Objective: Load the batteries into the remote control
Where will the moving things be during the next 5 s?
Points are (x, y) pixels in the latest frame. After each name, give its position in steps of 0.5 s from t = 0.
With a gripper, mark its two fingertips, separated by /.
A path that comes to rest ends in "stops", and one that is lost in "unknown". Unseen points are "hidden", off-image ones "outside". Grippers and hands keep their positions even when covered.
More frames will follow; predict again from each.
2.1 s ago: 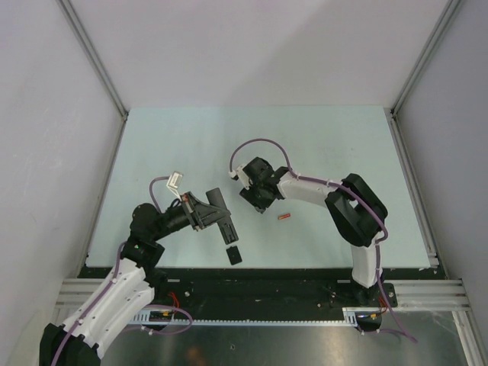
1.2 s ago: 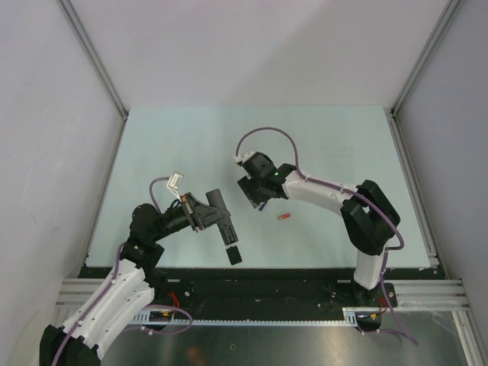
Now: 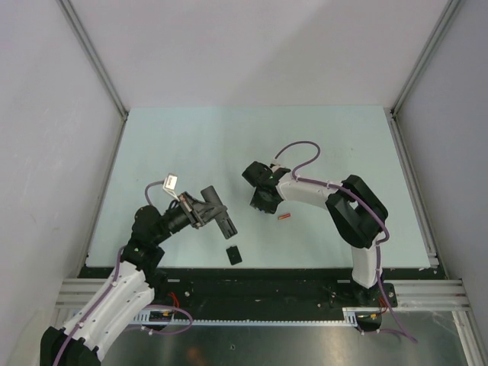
black remote control: (219, 212) (218, 213) (217, 213) (224, 208) (230, 203) (237, 198) (240, 198) (240, 198) (237, 199) (234, 201) (230, 207)
blue battery: hidden hidden hidden hidden hidden (258, 223) (255, 222) (256, 221) (264, 218) (274, 213) (280, 197)
robot's left gripper: (224, 206)/(225, 206) (224, 207)/(224, 207) (223, 207)/(224, 207) (225, 205)/(226, 204) (230, 191)/(231, 191) (243, 193)/(244, 193) (247, 194)/(248, 193) (247, 193)/(248, 193) (244, 194)/(244, 195) (242, 196)/(242, 197) (237, 201)/(237, 202)
robot's right gripper: (258, 207)/(266, 211) (260, 209)/(265, 211) (261, 211)/(261, 211) (268, 214)/(268, 214) (274, 221)/(274, 221) (264, 230)/(264, 230) (261, 231)/(261, 231) (261, 231)/(261, 231) (270, 225)/(270, 225) (280, 224)/(280, 224) (282, 203)/(282, 203)

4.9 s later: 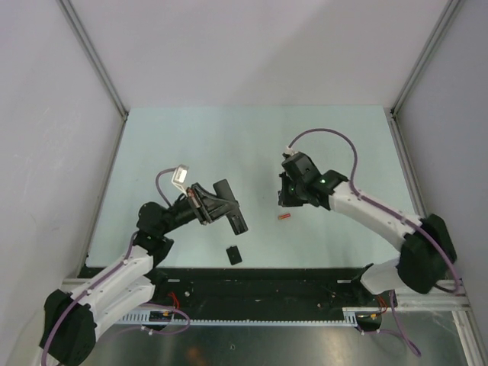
black remote control: (230, 207) (229, 208) (230, 209) (230, 210) (229, 212) (229, 214) (229, 216) (228, 215) (228, 216) stops
robot's left gripper: (238, 201)/(238, 202) (236, 203)/(237, 203) (237, 203)/(237, 204) (237, 204)/(237, 205) (236, 205)/(237, 206) (235, 207)/(236, 208) (236, 212)/(237, 212) (234, 210)/(234, 210) (234, 210)/(234, 210) stops
robot's right gripper: (282, 203)/(282, 203) (284, 208)/(284, 208) (282, 207)/(284, 207) (279, 204)/(288, 205) (290, 215)/(299, 216) (296, 217)/(304, 219) (306, 224)/(314, 227) (301, 223)/(316, 229) (302, 223)/(314, 228) (289, 209)/(303, 208) (284, 213)/(295, 208)

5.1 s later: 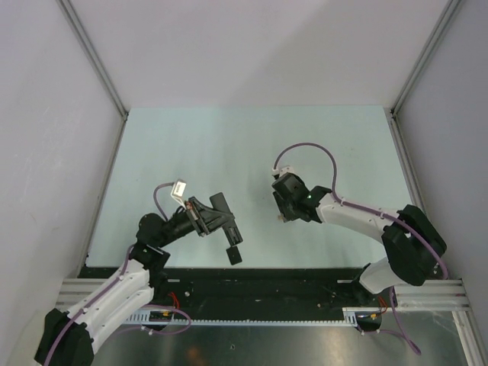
red-orange battery: (284, 217) (284, 217) (284, 217) (283, 219) (282, 221) (283, 223) (283, 223) (284, 223) (284, 223) (277, 228) hidden
robot's right gripper: (287, 213)/(297, 209) (289, 210)/(295, 209) (292, 210)/(295, 210) (287, 215)/(288, 215) (284, 211)/(291, 210) (275, 220)/(284, 215) (277, 222)/(284, 217) (277, 223)/(283, 220) (277, 223)/(282, 220) (275, 225)/(275, 225) (270, 220)/(270, 220)

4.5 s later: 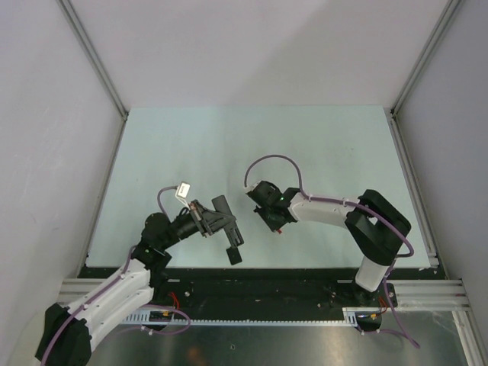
robot's right gripper: (275, 225)/(275, 225) (270, 220)/(270, 219) (267, 215)/(274, 206) (269, 214)/(278, 206) (276, 205)/(288, 206) (271, 207)/(282, 214) (275, 208)/(287, 216) (268, 203)/(281, 211) (270, 204)/(283, 212) (273, 206)/(286, 213) (274, 206)/(288, 213)

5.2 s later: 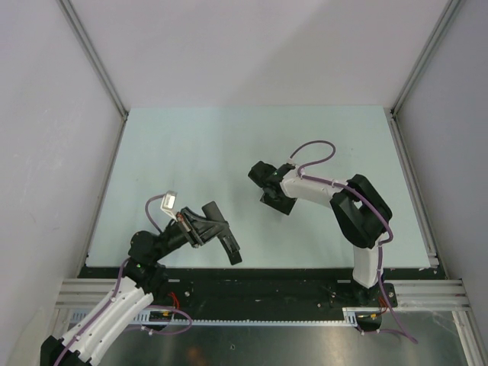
red-orange battery: hidden hidden hidden (281, 208) (279, 208) hidden hidden hidden hidden (262, 198) (262, 198)
robot's right gripper: (272, 203)/(285, 210) (272, 202)/(285, 210) (274, 202)/(286, 210) (276, 202)/(286, 209) (274, 204)/(283, 208) (264, 200)/(274, 198) (258, 201)/(266, 194) (256, 203)/(269, 194) (250, 184)/(267, 181) (257, 196)/(268, 201) (259, 198)/(266, 203)

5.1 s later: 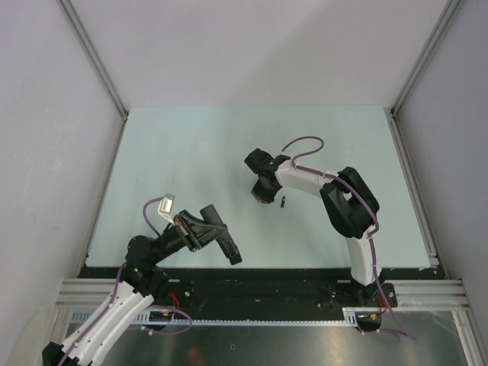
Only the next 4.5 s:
red-orange battery: (262, 198) hidden hidden hidden hidden (274, 202) stops
robot's right gripper: (259, 198)/(264, 201) (264, 200)/(264, 200) (272, 206)/(273, 205) (272, 206)/(278, 204) (274, 207)/(282, 204) (269, 193)/(275, 191) (266, 197)/(274, 195) (270, 200)/(276, 198) stops

